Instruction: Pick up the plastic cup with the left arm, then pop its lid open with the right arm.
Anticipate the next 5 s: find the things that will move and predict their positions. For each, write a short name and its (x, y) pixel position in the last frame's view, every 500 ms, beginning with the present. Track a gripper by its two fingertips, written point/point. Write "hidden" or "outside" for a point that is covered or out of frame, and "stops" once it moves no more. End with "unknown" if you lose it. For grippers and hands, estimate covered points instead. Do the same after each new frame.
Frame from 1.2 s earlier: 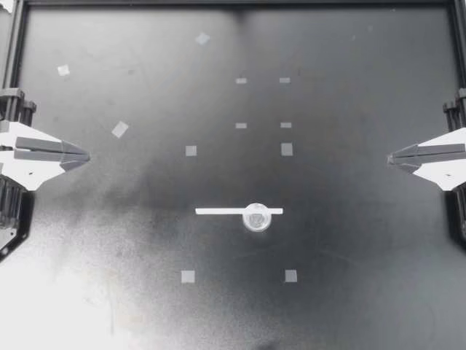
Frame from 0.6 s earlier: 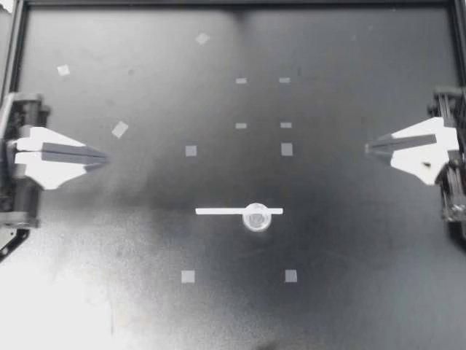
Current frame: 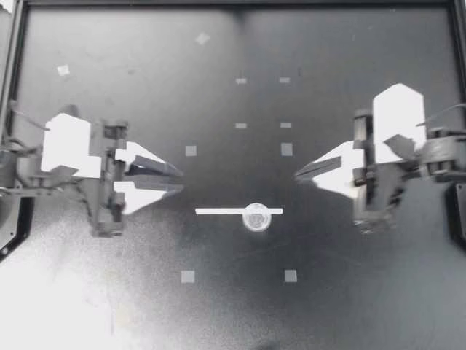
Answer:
clear plastic cup: (256, 217) (256, 217) (256, 217) (256, 217) (257, 217) (259, 218) (260, 219) (257, 216) (253, 204) (246, 189) (246, 183)
clear plastic lid: (257, 217) (257, 217) (257, 217) (257, 217) (258, 217) (261, 218) (265, 219) (264, 215) (258, 203) (250, 187) (267, 299)
robot's left gripper: (173, 165)/(173, 189) (204, 178)/(204, 213) (224, 187)/(223, 225) (236, 194)/(235, 232) (246, 195)/(245, 232) (247, 195)/(246, 233) (250, 195)/(250, 233) (254, 201)/(254, 227) (245, 193)/(244, 211) (237, 178)/(237, 198) (239, 182)/(238, 202)
robot's right gripper: (309, 172)/(309, 172) (281, 199)/(281, 199) (275, 204)/(275, 204) (272, 207)/(272, 207) (269, 209)/(269, 209) (274, 210)/(274, 210) (275, 210)/(275, 210) (275, 211)/(275, 211) (302, 199)/(306, 193) (277, 189)/(268, 181) (313, 195)/(283, 165)

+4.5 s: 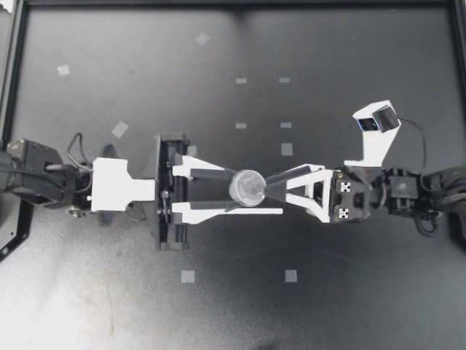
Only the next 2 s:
clear plastic cup: (246, 189) (246, 183) (244, 179) (242, 177) (240, 175)
clear plastic lid: (250, 187) (267, 299) hidden hidden hidden
robot's left gripper: (237, 178)/(237, 198) (239, 182)/(238, 202) (231, 164)/(232, 184) (230, 168)/(231, 188) (233, 171)/(234, 190)
robot's right gripper: (277, 189)/(268, 181) (313, 195)/(283, 165) (285, 202)/(281, 144) stops

